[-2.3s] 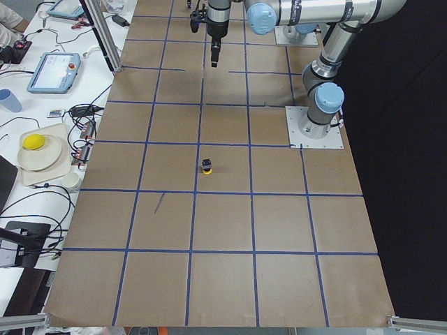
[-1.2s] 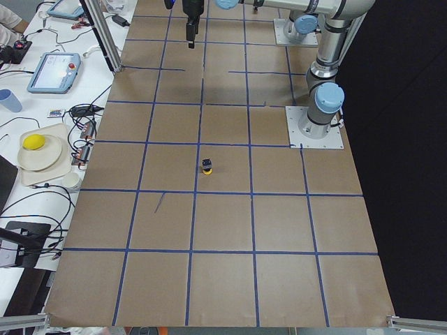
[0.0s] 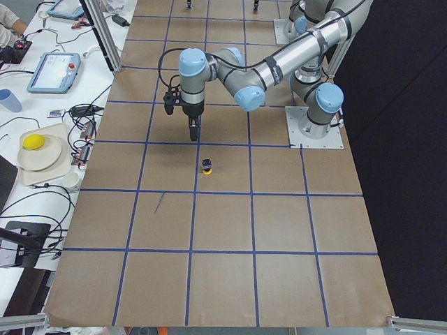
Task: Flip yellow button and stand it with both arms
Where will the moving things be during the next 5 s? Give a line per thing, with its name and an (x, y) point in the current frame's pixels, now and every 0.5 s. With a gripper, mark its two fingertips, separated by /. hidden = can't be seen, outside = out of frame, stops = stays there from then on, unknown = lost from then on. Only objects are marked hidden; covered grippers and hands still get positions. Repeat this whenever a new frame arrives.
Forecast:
yellow button with black body: (207, 166) (207, 166) (207, 166) (207, 166) (207, 164) (207, 150) (207, 136) (207, 128) hidden hidden hidden
robot's left gripper: (195, 141)/(194, 124) (204, 159)/(202, 142) (206, 168)/(205, 150) (207, 174)/(204, 156) (208, 173)/(204, 158) (209, 166)/(207, 159) (209, 150)/(208, 144) (208, 109)/(207, 102) (219, 64)/(218, 57) (221, 25)/(220, 17) (222, 6)/outside

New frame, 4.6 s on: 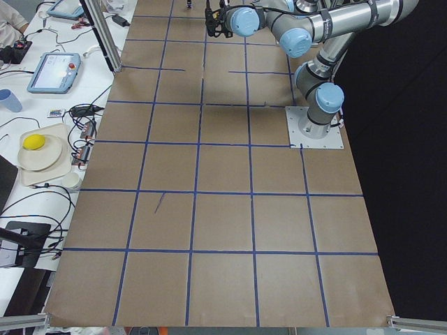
robot's left gripper: (221, 22)/(220, 13) (222, 4)/outside outside outside outside outside outside outside outside (223, 6)/outside (224, 11)/outside

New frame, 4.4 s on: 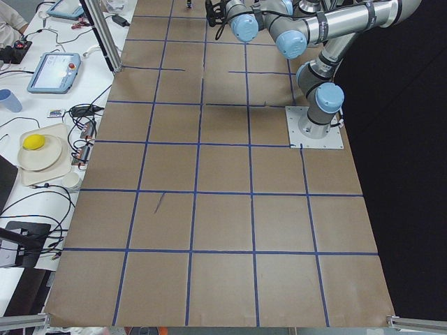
robot's left gripper: (223, 5)/outside (224, 9)/outside (224, 35)/(219, 11) (209, 53)/(205, 34) (192, 43)/(192, 29) (195, 46)/(196, 32) (196, 46)/(197, 32) (199, 49)/(199, 35) (200, 49)/(201, 35) (201, 50)/(201, 36) (203, 52)/(203, 37)
robot's right gripper: outside outside outside/(208, 1) outside outside outside outside outside (217, 3)/(217, 0) stops

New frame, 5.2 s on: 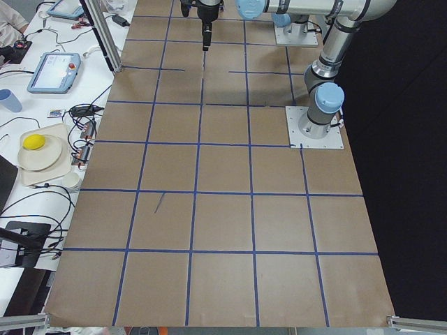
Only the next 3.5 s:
robot's left gripper: (205, 52)/(204, 36) (205, 53)/(204, 38) (204, 57)/(203, 43) (205, 57)/(205, 44) (207, 60)/(207, 46) stops
robot's right gripper: (218, 6)/(218, 4) (219, 6)/(218, 4) (220, 0)/outside outside outside outside outside outside

